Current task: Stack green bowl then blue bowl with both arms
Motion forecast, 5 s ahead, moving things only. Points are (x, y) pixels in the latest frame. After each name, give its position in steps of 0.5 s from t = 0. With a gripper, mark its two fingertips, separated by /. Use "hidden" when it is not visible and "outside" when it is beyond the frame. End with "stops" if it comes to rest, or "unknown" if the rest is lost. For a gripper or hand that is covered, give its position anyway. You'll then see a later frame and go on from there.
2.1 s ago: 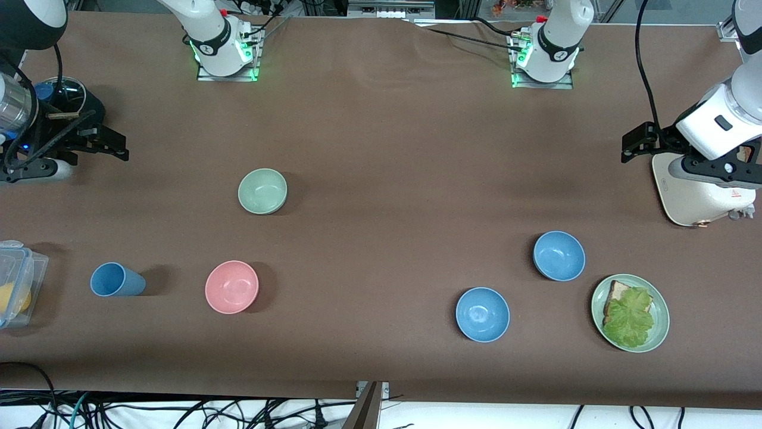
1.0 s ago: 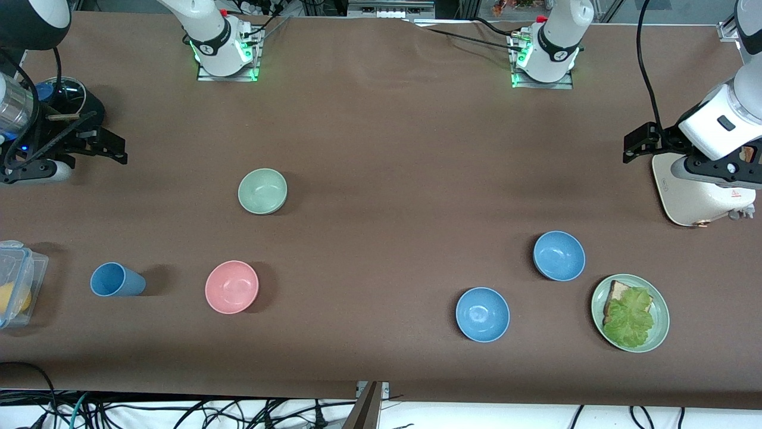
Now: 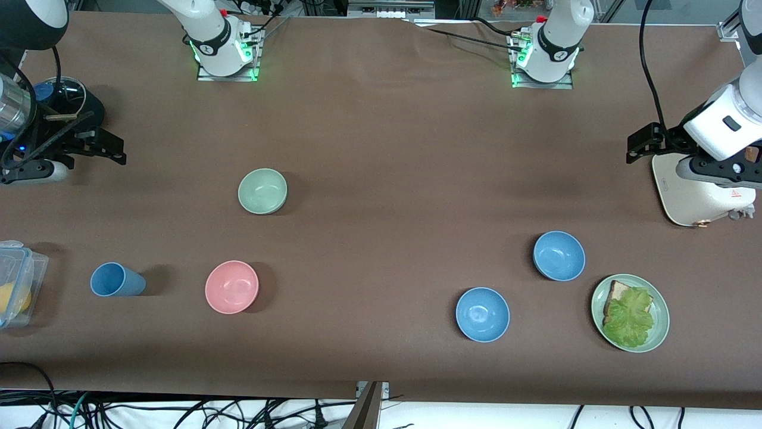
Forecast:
green bowl: (262, 191) (262, 191) (262, 191) (262, 191) (262, 191) (262, 191) (262, 191) (264, 191) (267, 193) (269, 194) (303, 195)
robot's right gripper: (75, 164)/(122, 160) (76, 164)/(122, 160) (76, 164)/(122, 160) (79, 166)/(125, 162) (96, 181)/(139, 177) (141, 199)/(178, 195) (206, 203)/(238, 197) (218, 197)/(248, 191) (230, 198)/(248, 195) (241, 198)/(242, 198) (283, 198)/(284, 198)

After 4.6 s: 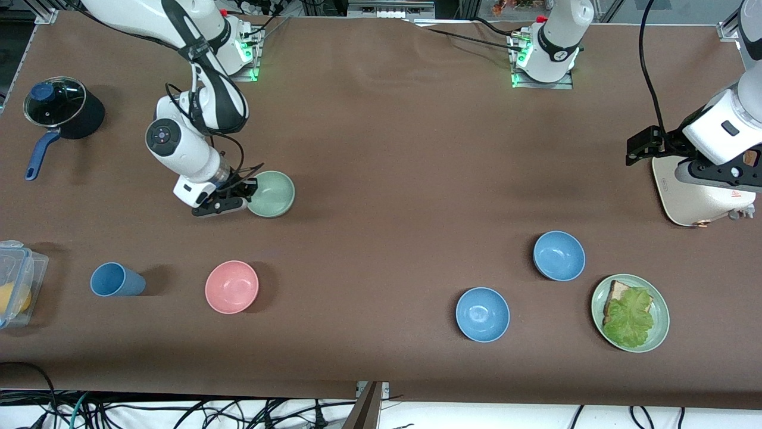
green bowl: (270, 194) (316, 195) (362, 197) (405, 198) stops
robot's left gripper: (628, 161)/(676, 168) (631, 161)/(679, 168) (630, 161)/(679, 168) (630, 161)/(679, 168) (631, 161)/(679, 168) (623, 179)/(668, 185) (588, 209)/(629, 216) (557, 229)/(594, 236) (587, 238)/(622, 244) (563, 256)/(592, 259) (571, 259)/(584, 259)
robot's right gripper: (247, 199)/(248, 199) (310, 197)/(311, 197) (379, 192)/(380, 192) (374, 199)/(385, 200) (300, 214)/(334, 220) (152, 202)/(191, 202) (89, 166)/(132, 166) (87, 162)/(131, 162) (76, 158)/(120, 157) stops

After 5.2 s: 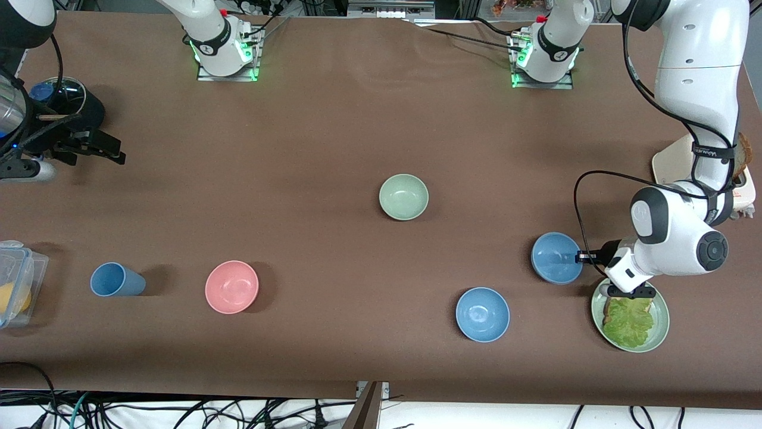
blue bowl: (556, 259) (547, 246) (479, 203) (422, 184) (408, 187) (401, 190) stops
robot's left gripper: (576, 259)/(578, 259) (568, 248)/(569, 249) (498, 204)/(500, 205) (450, 190)/(452, 190) (432, 192)/(433, 193) (422, 196)/(424, 197) (423, 200)/(437, 204) (449, 193)/(485, 201) (582, 198)/(627, 200) (632, 190)/(681, 195) (618, 177)/(666, 183)

